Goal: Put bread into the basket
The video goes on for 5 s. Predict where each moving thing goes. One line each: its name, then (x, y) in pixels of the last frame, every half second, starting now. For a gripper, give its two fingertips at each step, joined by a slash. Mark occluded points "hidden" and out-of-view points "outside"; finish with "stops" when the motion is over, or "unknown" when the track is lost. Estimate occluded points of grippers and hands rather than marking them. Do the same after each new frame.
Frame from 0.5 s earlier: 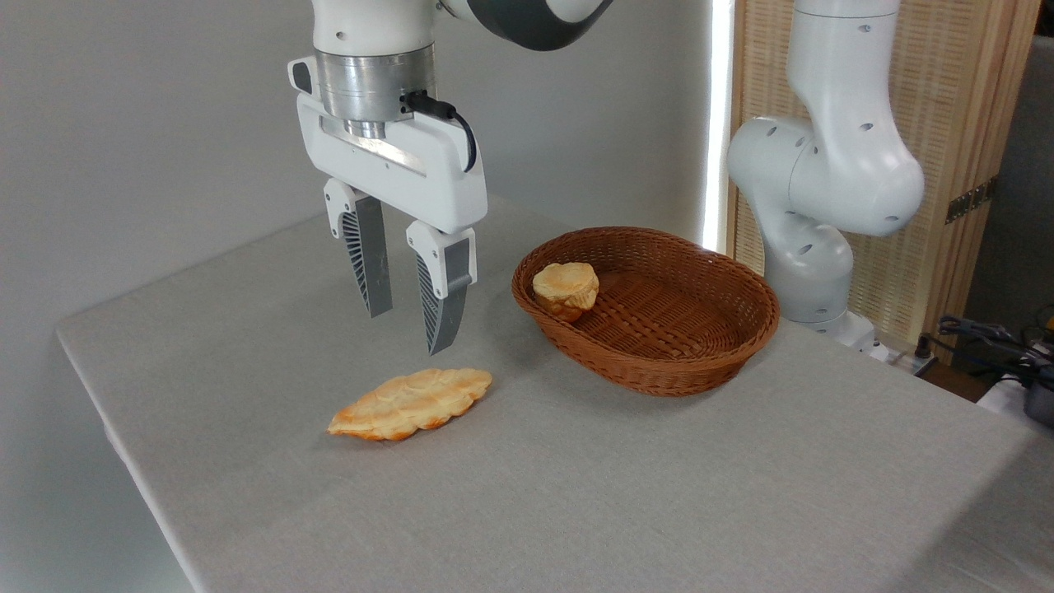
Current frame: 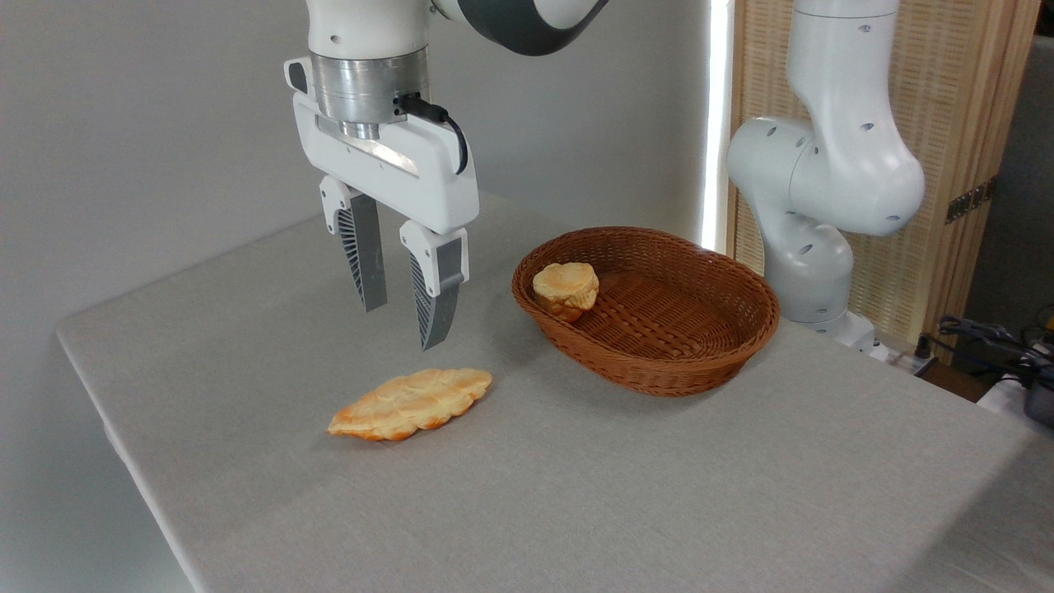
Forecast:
long golden bread pastry: (410, 404) (410, 404) (410, 404) (410, 404) (410, 404) (409, 403) (407, 403) (408, 404) (407, 404) (407, 404) (477, 342)
robot gripper: (372, 310)/(430, 348) (376, 324)/(430, 363) (380, 338)/(430, 379) (384, 361)/(425, 402) (388, 384)/(421, 425) (385, 388)/(415, 429) (381, 389)/(410, 430) (385, 395)/(412, 436) (385, 394)/(408, 430) (385, 394)/(403, 423) (450, 330)/(478, 360)

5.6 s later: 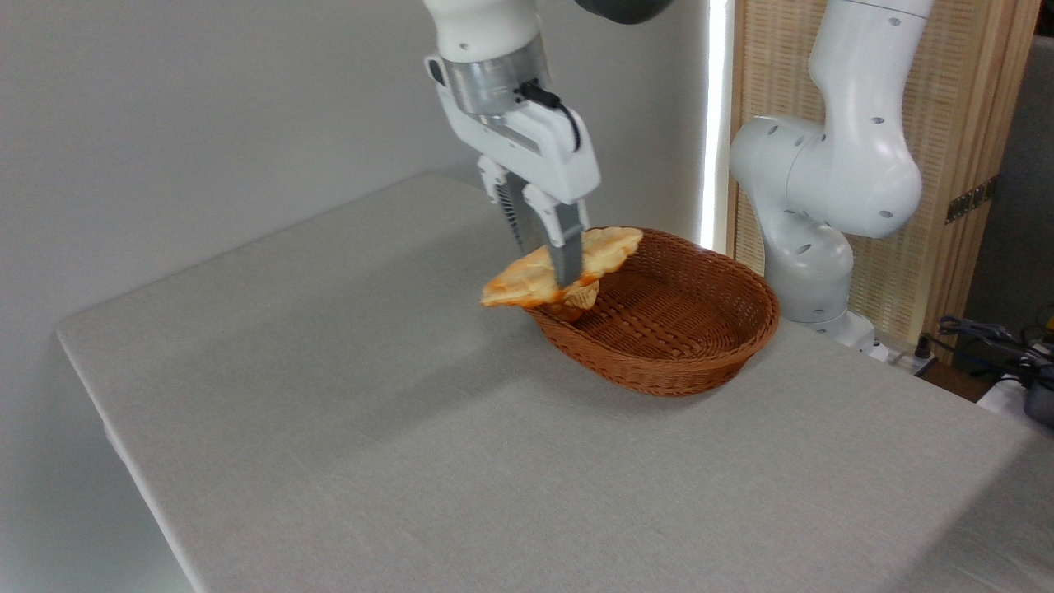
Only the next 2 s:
long golden bread pastry: (562, 269) (597, 278) (605, 291) (610, 303) (616, 315)
robot gripper: (527, 254)/(568, 285) (563, 268)/(609, 294) (569, 278)/(622, 304) (532, 270)/(588, 300) (486, 257)/(542, 292)

